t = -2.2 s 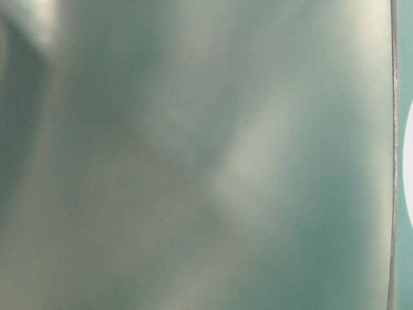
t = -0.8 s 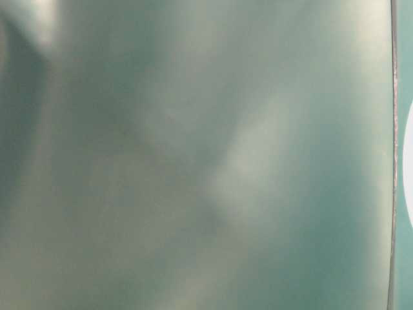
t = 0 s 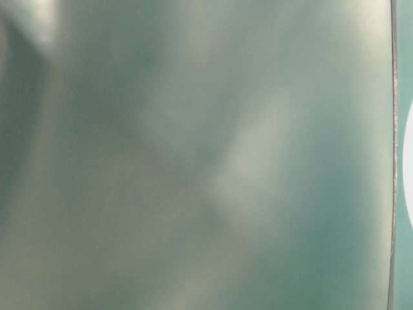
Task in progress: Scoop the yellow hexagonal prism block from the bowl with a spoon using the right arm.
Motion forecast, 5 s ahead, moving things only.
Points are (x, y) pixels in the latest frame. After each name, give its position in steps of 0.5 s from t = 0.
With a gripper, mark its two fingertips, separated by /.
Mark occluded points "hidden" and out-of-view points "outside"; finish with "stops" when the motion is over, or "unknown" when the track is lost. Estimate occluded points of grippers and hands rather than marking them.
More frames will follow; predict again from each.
red plastic spoon: hidden hidden hidden hidden hidden hidden (385, 26) (355, 53) (368, 74) (385, 78) (403, 82)
robot's right gripper: outside outside outside outside outside outside outside (322, 34)/(323, 44) (351, 69)/(350, 76) (384, 77)/(379, 84) outside/(410, 81)

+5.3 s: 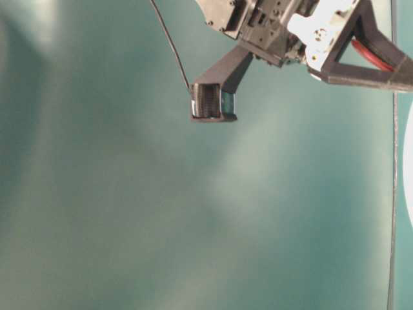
red plastic spoon: (412, 85) (412, 109) (411, 133) (405, 142) (346, 128) (365, 94) (386, 81) (412, 81) hidden hidden (358, 137)
robot's right gripper: outside/(412, 90) outside outside/(406, 137) (397, 146)/(388, 143) (319, 119)/(325, 118) (343, 80)/(350, 82) (379, 78)/(381, 79) outside outside outside/(411, 146) (367, 155)/(364, 150)

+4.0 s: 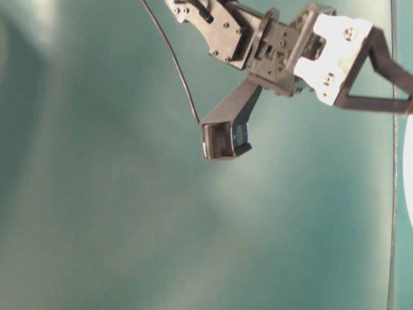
red plastic spoon: hidden hidden (358, 137) (365, 114) (378, 77) (406, 77) (410, 97) (412, 122) (410, 145) (407, 155) (353, 155)
robot's right gripper: outside outside/(412, 146) (371, 156)/(367, 151) (345, 93)/(346, 98) (366, 77)/(362, 83) (403, 75)/(394, 81) outside/(411, 97) outside (409, 160)/(397, 156) (406, 164)/(395, 160) (385, 159)/(376, 155)

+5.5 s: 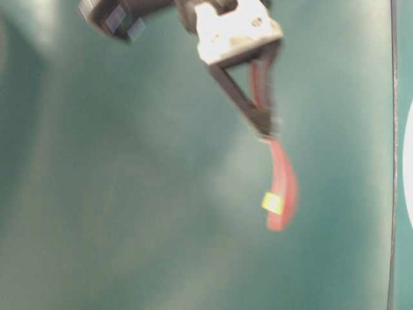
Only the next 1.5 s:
red plastic spoon: (274, 150) (267, 143) (259, 137) (254, 132)
yellow hexagonal prism block: (274, 203) (266, 193) (258, 183) (252, 175)
robot's right gripper: (267, 136)/(267, 132) (240, 113)/(243, 112) (240, 113)/(243, 112) unknown

